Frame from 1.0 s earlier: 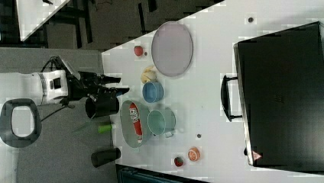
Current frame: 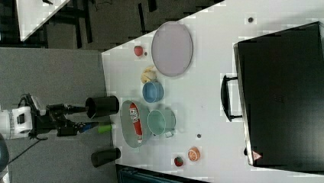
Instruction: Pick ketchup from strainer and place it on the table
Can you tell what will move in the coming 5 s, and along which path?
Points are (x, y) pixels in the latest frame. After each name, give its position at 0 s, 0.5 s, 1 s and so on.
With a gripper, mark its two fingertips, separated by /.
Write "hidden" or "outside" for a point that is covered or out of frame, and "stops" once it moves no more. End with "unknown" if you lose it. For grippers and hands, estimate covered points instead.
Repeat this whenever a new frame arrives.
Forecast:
red ketchup bottle: (136, 121) (136, 121) (136, 121) (136, 121) (136, 121) (136, 121) (136, 121) (127, 123) (127, 109) (129, 92) (153, 77)
black robot gripper: (88, 109)/(98, 124) (89, 118)/(99, 127) (93, 125)/(103, 129) (111, 126)/(121, 128) (129, 126)/(139, 126) (131, 123)/(138, 123) (133, 120)/(138, 120) (125, 122)/(131, 122) (125, 108)/(132, 109) (128, 90)/(135, 91) (152, 77)/(160, 77)

